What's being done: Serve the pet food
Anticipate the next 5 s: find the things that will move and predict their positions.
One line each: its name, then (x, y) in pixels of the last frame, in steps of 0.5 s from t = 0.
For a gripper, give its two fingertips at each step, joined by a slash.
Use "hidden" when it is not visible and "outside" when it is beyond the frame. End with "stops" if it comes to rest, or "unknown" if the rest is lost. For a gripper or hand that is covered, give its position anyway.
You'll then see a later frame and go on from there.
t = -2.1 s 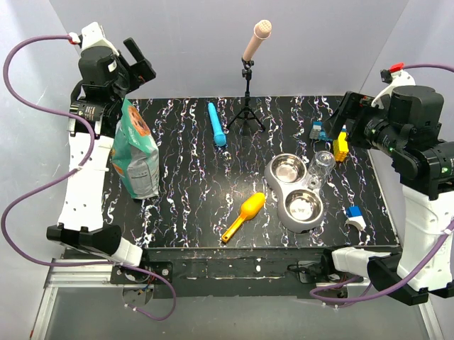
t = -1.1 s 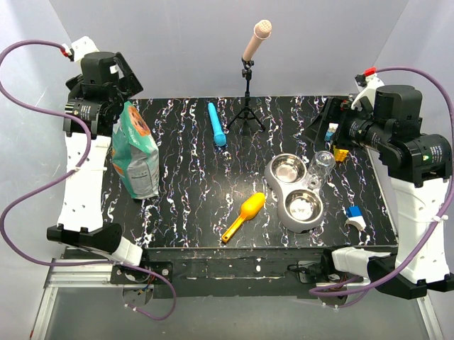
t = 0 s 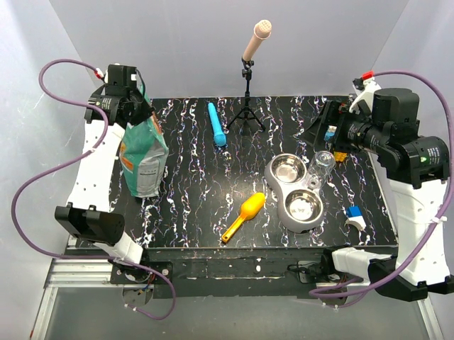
green pet food bag: (143, 150) (160, 152) (180, 154) (199, 157) stops
robot's left gripper: (148, 115)/(149, 114) (180, 127)/(181, 126) (191, 128)/(192, 127) (204, 130)/(205, 129) (194, 120)/(207, 111) (194, 116)/(201, 110) (191, 109)/(195, 106) (192, 109)/(199, 102) (194, 113)/(198, 108) (196, 115)/(201, 109) (201, 113)/(203, 111)
robot's right gripper: (302, 135)/(328, 139) (274, 142)/(296, 145) (235, 139)/(254, 144) (216, 135)/(232, 147) (210, 136)/(223, 144) (214, 125)/(224, 130) (211, 118)/(222, 124) (211, 117)/(223, 123) (208, 118)/(220, 124) (211, 114)/(223, 120) (206, 109)/(219, 115)

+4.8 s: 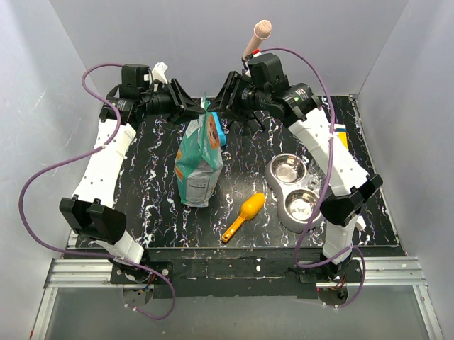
robot's left gripper: (199, 116)/(204, 111) (202, 112)/(203, 112) (206, 114)/(207, 114) (202, 115)/(203, 115) (198, 115)/(199, 114) (196, 115)/(197, 114) (198, 112)/(199, 112) (189, 119)/(199, 116) (186, 120)/(187, 119) stops
robot's right gripper: (209, 108)/(221, 115) (202, 110)/(214, 116) (207, 109)/(213, 111) (205, 113)/(209, 114) (209, 113)/(209, 113) (207, 116)/(207, 116) (203, 119)/(203, 119) (201, 119)/(201, 119) (211, 121)/(211, 121) stops

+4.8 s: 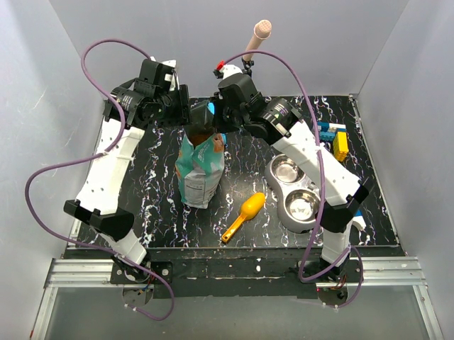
green pet food bag: (200, 158) (181, 154) (171, 155) (177, 164) (180, 164) (175, 157) (173, 160) (171, 162) (172, 162) (172, 162) (175, 161)
yellow plastic scoop: (245, 215) (245, 215) (245, 215) (245, 215) (245, 215) (245, 215) (245, 215) (245, 215) (239, 216) (227, 212) (225, 204)
robot's left gripper: (178, 123)/(191, 121) (165, 109)/(167, 109) (145, 107)/(147, 107) (205, 142)/(206, 142) (206, 139)/(208, 139) (191, 124)/(192, 124) (184, 124)/(186, 124) (180, 131)/(181, 130) (183, 132)/(184, 131) (185, 132)/(186, 132) (187, 126)/(188, 125)
robot's right gripper: (214, 123)/(214, 123) (200, 124)/(200, 124) (178, 127)/(178, 127) (228, 161)/(229, 161) (248, 177)/(270, 179) (245, 217)/(254, 219) (227, 228)/(232, 230) (226, 228)/(231, 230) (230, 233)/(230, 233) (223, 232)/(223, 232) (233, 225)/(233, 225)

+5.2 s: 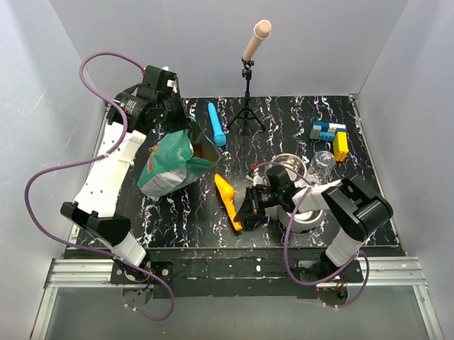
green pet food bag: (177, 160) (181, 163) (184, 169) (182, 175) (176, 169) (169, 160) stops
yellow plastic scoop: (227, 200) (227, 204) (226, 207) (225, 208) (224, 208) (224, 208) (220, 206) (212, 207) (213, 208) (203, 214) (203, 214)
robot's left gripper: (188, 125)/(190, 125) (191, 125)/(192, 125) (208, 145)/(209, 145) (204, 165)/(206, 165) (182, 146)/(183, 146) (170, 125)/(172, 124) stops
robot's right gripper: (234, 219)/(234, 219) (240, 225)/(241, 225) (244, 222)/(248, 221) (244, 219)/(259, 215) (237, 216)/(249, 205) (241, 213)/(247, 204) (230, 219)/(231, 218) (221, 217)/(222, 217) (223, 219)/(228, 221) (226, 218)/(232, 218) (215, 225)/(218, 222)

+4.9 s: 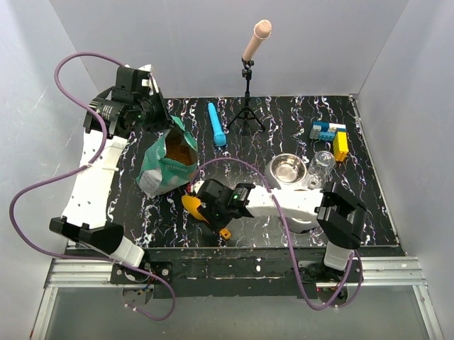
yellow plastic scoop: (203, 214) (203, 214) (203, 214) (202, 216) (201, 215) (203, 213) (205, 213) (207, 211) (211, 207) (215, 204) (216, 203)
robot's right gripper: (214, 227)/(217, 223) (219, 227)/(221, 223) (215, 229)/(218, 225) (214, 231)/(215, 230) (217, 226)/(217, 226) (215, 225)/(215, 225) (218, 226)/(218, 227) (220, 224)/(222, 225) (227, 219)/(230, 219) (231, 210)/(237, 209) (220, 218)/(234, 207)

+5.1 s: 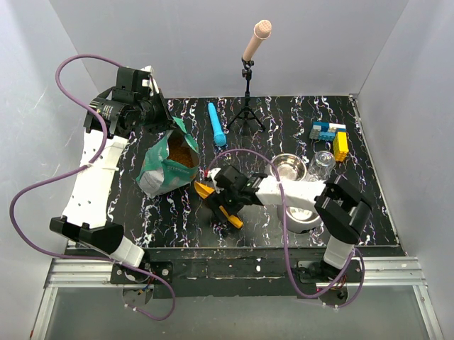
green pet food bag: (170, 160) (170, 160) (170, 161) (171, 162) (172, 164) (172, 164) (176, 168) (181, 174) (182, 171) (189, 166) (186, 164)
yellow plastic scoop: (216, 203) (216, 203) (216, 204) (215, 204) (216, 206) (227, 206) (241, 202) (245, 194) (234, 181) (219, 146) (205, 144)
robot's left gripper: (176, 126)/(177, 125) (176, 126)/(177, 126) (178, 128)/(179, 127) (180, 130)/(181, 129) (181, 132)/(182, 131) (180, 132)/(181, 132) (189, 138)/(190, 137) (212, 152)/(214, 152) (211, 147)/(213, 147) (208, 133)/(209, 133) (194, 129)/(195, 129)
robot's right gripper: (219, 219)/(233, 206) (224, 220)/(237, 208) (220, 216)/(235, 204) (218, 214)/(231, 202) (220, 214)/(229, 206) (227, 217)/(231, 213) (263, 217)/(268, 214) (254, 206)/(259, 203) (237, 195)/(242, 193) (223, 151)/(229, 152) (201, 148)/(206, 150)

